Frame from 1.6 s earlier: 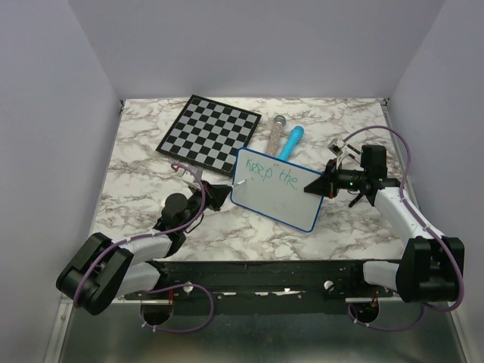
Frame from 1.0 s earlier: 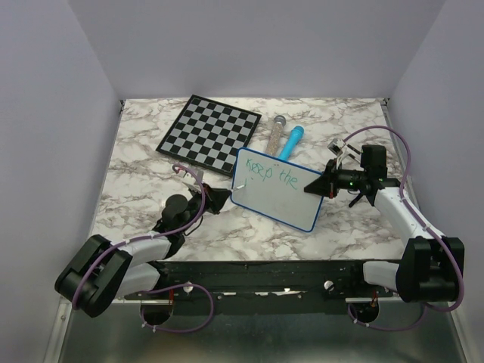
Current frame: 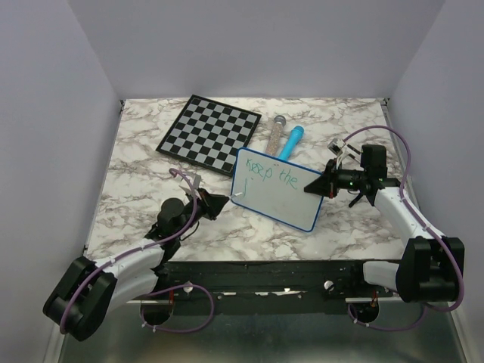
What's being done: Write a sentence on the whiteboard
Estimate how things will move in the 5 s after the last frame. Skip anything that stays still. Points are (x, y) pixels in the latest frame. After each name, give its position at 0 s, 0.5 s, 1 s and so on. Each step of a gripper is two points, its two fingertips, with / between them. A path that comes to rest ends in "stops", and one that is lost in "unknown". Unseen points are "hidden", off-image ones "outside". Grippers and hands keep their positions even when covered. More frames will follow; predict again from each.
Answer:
white marker pen: (230, 197) (237, 195) (231, 193) (227, 192) (235, 189) (238, 185) (238, 184) (238, 183) (237, 182) (234, 181) (231, 181)
robot's left gripper: (228, 196)/(228, 197) (235, 193)/(236, 193) (234, 190)/(235, 190) (224, 191)/(225, 191) (233, 187)/(234, 187) (235, 183)/(236, 184) (235, 182)/(235, 182) (234, 182)/(235, 182) (233, 180)/(234, 181) (229, 181)/(230, 181) (229, 182)/(230, 183)

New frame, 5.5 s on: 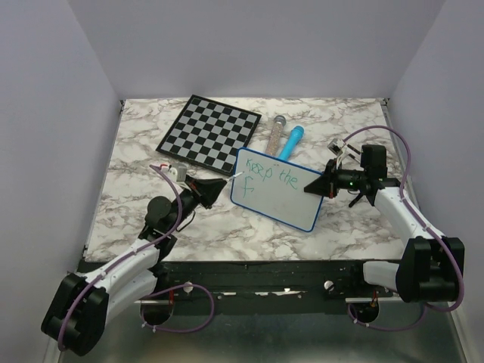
white marker pen: (228, 180) (232, 189) (237, 198) (242, 206) (246, 203) (246, 199) stops
robot's left gripper: (224, 179)/(225, 179) (230, 192)/(230, 193) (238, 201)/(238, 202) (238, 205)/(239, 205) (246, 201)/(246, 201) (244, 199)/(245, 199) stops

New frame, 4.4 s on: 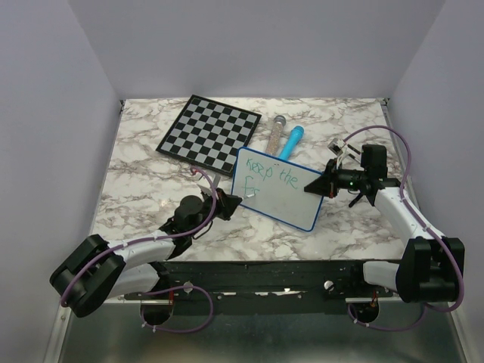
white marker pen: (243, 199) (244, 197) (245, 195) (246, 195) (246, 199) (245, 195) (244, 190) (245, 189) (248, 188) (249, 190) (249, 193)
robot's left gripper: (240, 197)/(241, 197) (242, 198)/(242, 199) (242, 192)/(243, 193) (242, 192)/(243, 192) (244, 198)/(244, 198) (243, 194)/(244, 194) (240, 190)/(241, 190) stops

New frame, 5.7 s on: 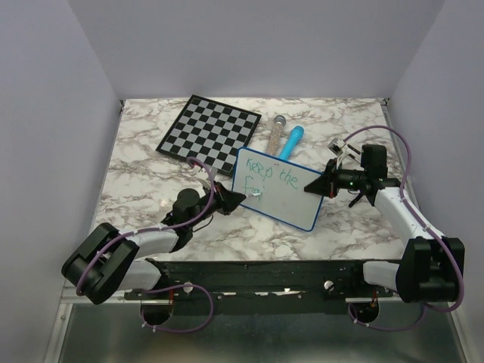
white marker pen: (247, 196) (249, 195) (249, 196) (249, 197) (250, 198) (251, 197) (252, 199) (253, 200) (254, 198) (255, 197) (257, 195)
robot's left gripper: (244, 194)/(245, 194) (245, 193)/(246, 193) (246, 193)/(246, 193) (244, 197)/(245, 197) (246, 200)/(246, 200) (248, 193)/(249, 193) (246, 193)/(247, 194) (250, 198)/(251, 198) (249, 197)/(250, 197) (252, 195)/(252, 195) (255, 194)/(256, 194)

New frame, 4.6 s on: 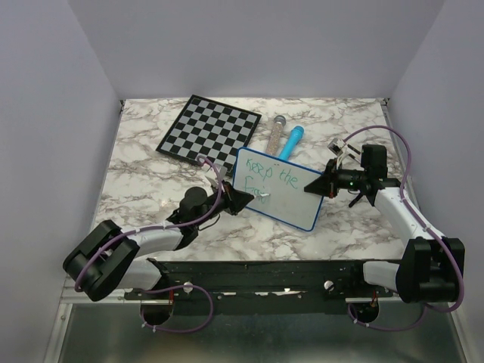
robot's left gripper: (252, 194)/(253, 194) (255, 192)/(255, 193) (253, 190)/(254, 191) (253, 193)/(253, 194) (252, 198)/(253, 198) (253, 203)/(254, 203) (256, 197)/(257, 197) (261, 188)/(261, 188) (258, 195)/(258, 195) (255, 202)/(256, 202) (256, 198)/(257, 198)

